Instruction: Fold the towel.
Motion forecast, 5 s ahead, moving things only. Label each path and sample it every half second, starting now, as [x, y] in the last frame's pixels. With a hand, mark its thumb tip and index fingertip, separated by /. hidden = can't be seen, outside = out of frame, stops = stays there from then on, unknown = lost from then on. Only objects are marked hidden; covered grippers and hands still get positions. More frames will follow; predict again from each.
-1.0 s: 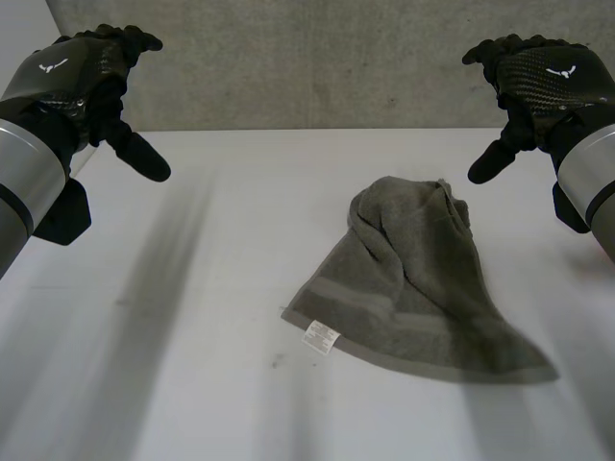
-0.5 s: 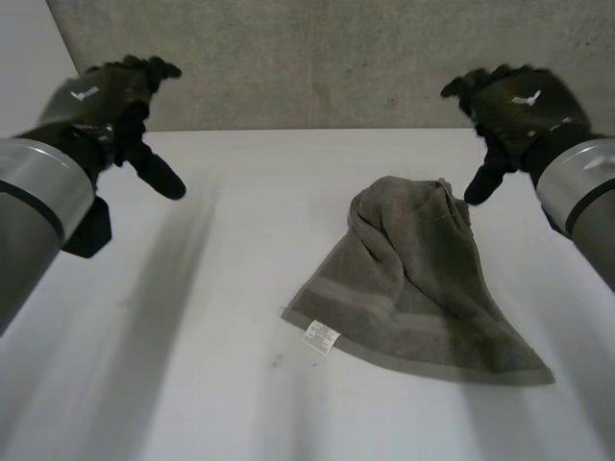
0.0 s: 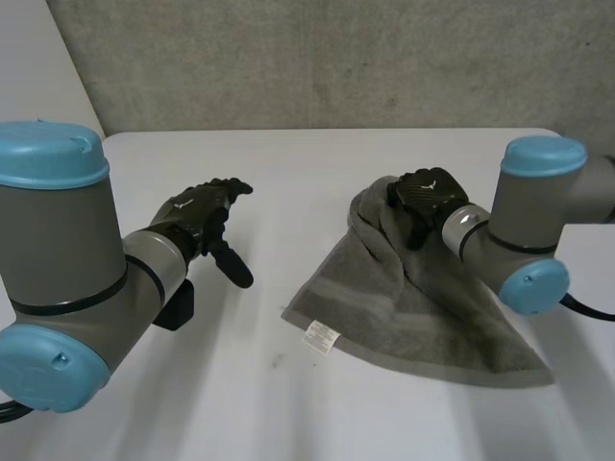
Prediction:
gray towel: [418, 295] [400, 231] [391, 199] [397, 215] [403, 224] [386, 210] [334, 194] [348, 341] [332, 346] [307, 248] [318, 197]
left robot hand: [249, 283]/[251, 190] [270, 291]/[266, 201] [275, 270]/[272, 199] [256, 208]/[262, 179] [305, 254]/[307, 215] [310, 226]/[310, 199] [219, 110]/[226, 80] [283, 305]/[301, 279] [258, 376]/[276, 354] [229, 195]/[244, 173] [271, 184]/[285, 154]
right robot hand: [412, 246]/[391, 203] [414, 163]/[397, 131] [416, 118]/[401, 93] [417, 130]/[401, 103] [416, 136]/[401, 110] [413, 141]/[398, 115] [411, 178]/[392, 140] [409, 361]/[369, 266] [381, 313]/[327, 243] [346, 158]/[331, 133] [420, 192]/[403, 164]

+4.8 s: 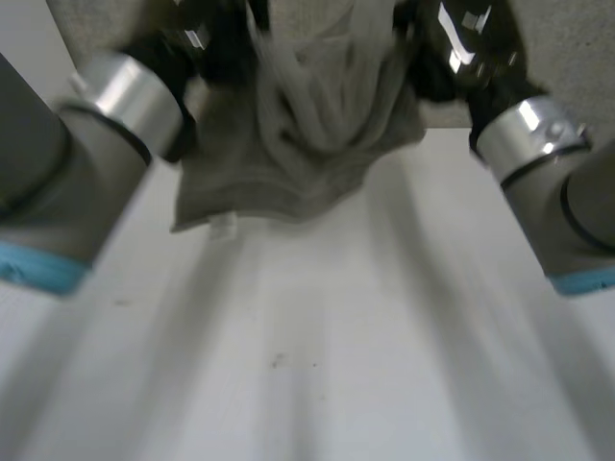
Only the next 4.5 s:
gray towel: [296, 125] [351, 304] [375, 327] [370, 327] [363, 305] [355, 247] [347, 190] [338, 132] [335, 259] [331, 271]
left robot hand: [252, 65]/[264, 29] [299, 361]/[315, 343] [268, 390]/[298, 300] [195, 371]/[211, 269] [214, 364]/[236, 264] [215, 275]/[234, 198] [215, 185]/[231, 132] [215, 96]/[228, 65] [209, 300]/[224, 282] [197, 309]/[211, 294]
right robot hand: [413, 69]/[402, 34] [430, 376]/[405, 359] [425, 290]/[371, 225] [351, 313]/[298, 273] [338, 204]/[317, 182] [375, 165]/[356, 139] [411, 127]/[396, 96] [448, 88]/[435, 53] [448, 283]/[415, 219] [490, 321]/[450, 257]

